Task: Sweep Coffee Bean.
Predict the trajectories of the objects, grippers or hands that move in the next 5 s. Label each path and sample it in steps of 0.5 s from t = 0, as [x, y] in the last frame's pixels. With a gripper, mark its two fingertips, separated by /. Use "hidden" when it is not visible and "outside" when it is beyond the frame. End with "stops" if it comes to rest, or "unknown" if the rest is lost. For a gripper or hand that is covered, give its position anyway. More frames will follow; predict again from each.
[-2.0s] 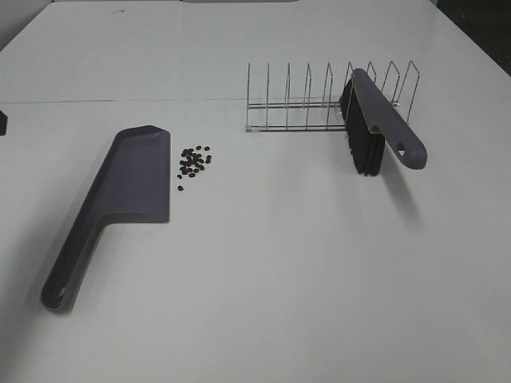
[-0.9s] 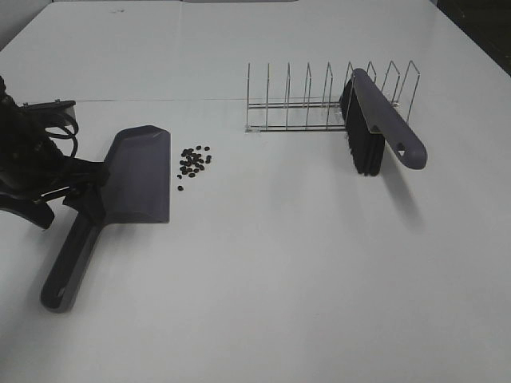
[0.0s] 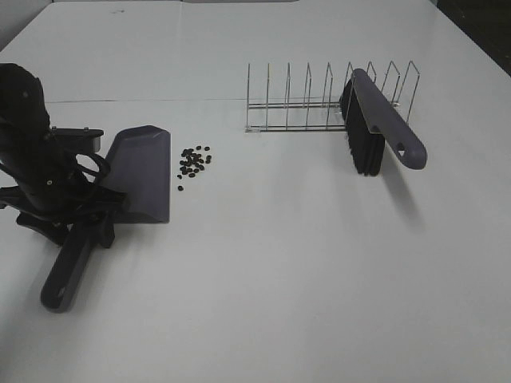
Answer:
gray dustpan: [118, 201] [120, 200] [120, 199] [118, 196] [107, 179] [104, 181] [104, 181] [105, 178] stops
left gripper: [63, 245]/[108, 247] [71, 240]/[100, 244] [71, 239]/[99, 242] [69, 236]/[97, 238] [53, 220]/[84, 223] [50, 222]/[81, 225] [50, 222]/[81, 225] [51, 219]/[82, 222] stops
right gripper: outside outside outside outside outside outside outside outside [349, 56]/[391, 53] [355, 88]/[395, 83] [349, 96]/[387, 92]

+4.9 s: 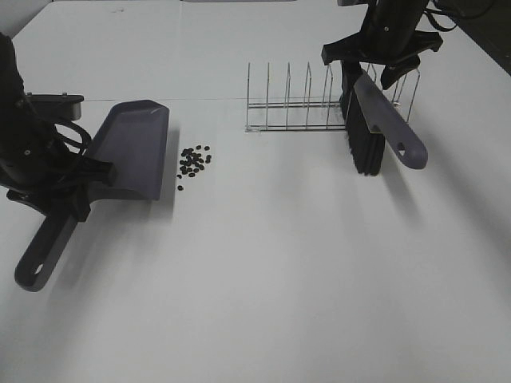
gray dustpan: [107, 177] [107, 177] [107, 177] [107, 177] [106, 177] [106, 177] [106, 177] [104, 178] [93, 207] [96, 214] [105, 214]
gray brush with black bristles: [377, 124] [377, 124] [377, 124] [377, 117] [381, 106] [410, 73] [402, 66] [364, 65] [376, 122] [362, 162] [333, 195]
left gripper: [52, 218]/[83, 221] [52, 218]/[83, 221] [52, 218]/[83, 221] [52, 218]/[83, 221] [51, 218]/[82, 221] [51, 218]/[82, 221] [51, 218]/[82, 221] [48, 218]/[80, 222] [34, 247]/[65, 251] [42, 256]/[71, 260] [52, 256]/[81, 260]
right gripper: [347, 93]/[385, 89] [357, 104]/[394, 101] [358, 109]/[387, 106] [359, 104]/[387, 99] [363, 92]/[391, 86] [381, 54]/[409, 43] [371, 46]/[400, 32] [317, 43]/[348, 27] [331, 99]/[360, 85] [318, 130]/[347, 119] [292, 162]/[319, 152]

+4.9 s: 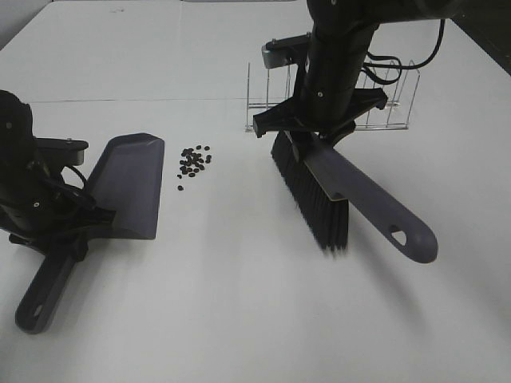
gray brush with black bristles: [341, 193] [284, 206] [260, 199] [285, 190] [284, 179] [285, 183] [257, 181] [245, 171] [236, 160] [227, 149] [277, 123]
dark coffee beans: [192, 163] [192, 163] [192, 163] [192, 163] [192, 163] [192, 163] [191, 163] [167, 173] [141, 184] [114, 195] [112, 195]
right gripper: [299, 161]/[326, 151] [245, 169]/[272, 159] [221, 165]/[248, 156] [244, 161]/[270, 148] [244, 148]/[269, 135] [246, 154]/[270, 142] [217, 155]/[242, 143] [203, 143]/[228, 131] [192, 129]/[218, 117] [181, 116]/[207, 103] [235, 91]/[262, 78]

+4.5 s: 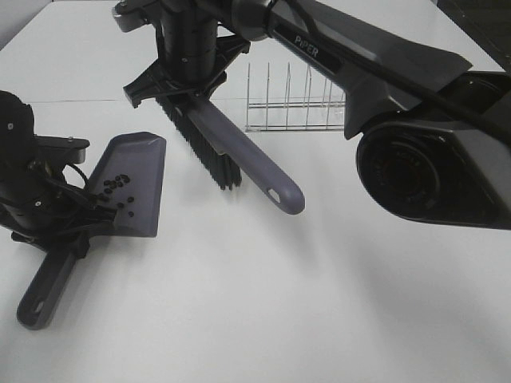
gray brush with black bristles: [226, 148] [281, 121] [335, 94] [389, 83] [427, 128] [416, 133] [405, 138] [394, 132] [388, 127] [385, 126] [382, 123]
right gripper: [180, 115]/[206, 102] [239, 89]/[266, 77] [298, 64]/[326, 51] [354, 55]/[384, 42] [395, 105]/[426, 92] [385, 109]/[414, 97] [375, 112]/[402, 102] [367, 102]/[393, 94] [362, 95]/[388, 87] [359, 96]/[385, 89] [360, 96]/[397, 89]

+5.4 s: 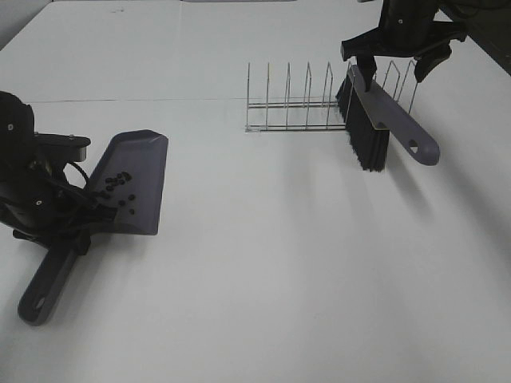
gray dustpan: [108, 210] [108, 209] [108, 203] [138, 206] [173, 198] [190, 194] stops
dark coffee beans: [113, 193] [112, 193] [110, 187] [140, 190] [173, 185] [190, 183] stops
left gripper: [54, 251]/[84, 255] [54, 250]/[84, 254] [53, 244]/[83, 248] [84, 246]/[115, 250] [124, 236]/[152, 240] [137, 227]/[175, 232] [83, 181]/[138, 194] outside outside outside outside
right gripper: [367, 91]/[419, 81] [381, 95]/[435, 89] [505, 184]/[509, 182] outside outside outside outside outside outside outside outside

